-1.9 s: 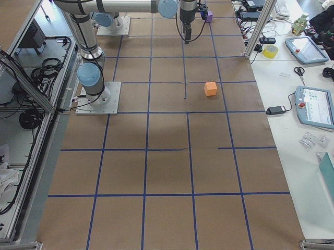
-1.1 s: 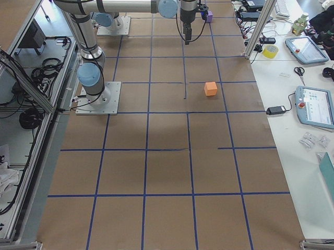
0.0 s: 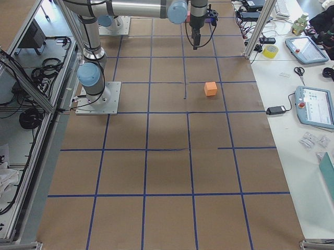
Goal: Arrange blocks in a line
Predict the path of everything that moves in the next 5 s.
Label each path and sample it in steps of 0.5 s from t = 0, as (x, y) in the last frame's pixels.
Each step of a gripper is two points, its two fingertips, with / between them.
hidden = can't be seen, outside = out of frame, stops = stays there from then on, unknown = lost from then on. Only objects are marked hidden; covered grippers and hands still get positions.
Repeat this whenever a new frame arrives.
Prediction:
orange cube: (210, 89) (210, 89) (210, 87) (210, 82) (209, 76) (208, 68) (206, 56) (205, 49) stops
robot's left gripper: outside/(182, 1) outside/(182, 1) outside/(182, 1) outside/(182, 1) outside/(182, 1) outside/(182, 1) outside/(182, 1) outside/(182, 1) outside/(182, 1) outside/(183, 1) outside/(190, 5)
robot's right gripper: (193, 39)/(195, 49) (211, 62)/(213, 72) (213, 79)/(216, 90) (210, 84)/(213, 94) (210, 80)/(212, 87) (207, 57)/(208, 63) (205, 46)/(206, 52) (205, 48)/(206, 53) (205, 48)/(206, 55) (207, 43)/(208, 52) (204, 31)/(204, 41)

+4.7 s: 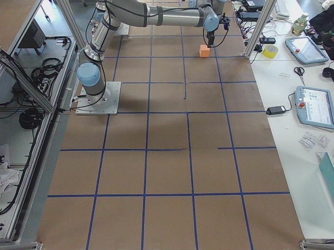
orange cube: (205, 51) (205, 51) (205, 51) (205, 51) (205, 51) (205, 50) (205, 50) (204, 40) (202, 26) (200, 11) (199, 11)
robot's left gripper: outside/(185, 2) (194, 4)/(194, 10) (201, 22)/(201, 29) (207, 35)/(208, 42) (207, 40)/(209, 48) (206, 44)/(207, 52) (204, 49)/(205, 53) (207, 41)/(208, 45) (208, 21)/(209, 26) (201, 8)/(201, 12) (198, 9)/(198, 12)
robot's right gripper: (208, 39)/(209, 48) (195, 30)/(196, 40) (181, 31)/(182, 42) (192, 33)/(190, 44) (192, 32)/(191, 43) (191, 32)/(191, 42) (191, 32)/(191, 43) (190, 30)/(190, 41) (190, 29)/(190, 40) (194, 28)/(194, 39) (194, 26)/(194, 36)

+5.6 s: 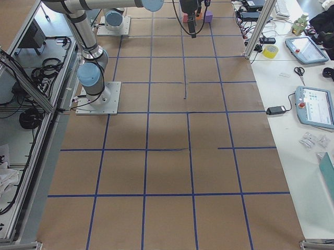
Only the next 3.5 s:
robot's left gripper: (198, 14)/(198, 17) (197, 16)/(197, 20) (198, 16)/(198, 20) (197, 16)/(198, 19) (197, 16)/(197, 19) (196, 10)/(197, 16) outside/(192, 3) outside/(187, 1)
robot's right gripper: (195, 27)/(194, 38) (192, 27)/(192, 38) (188, 27)/(187, 37) (185, 26)/(184, 37) stops

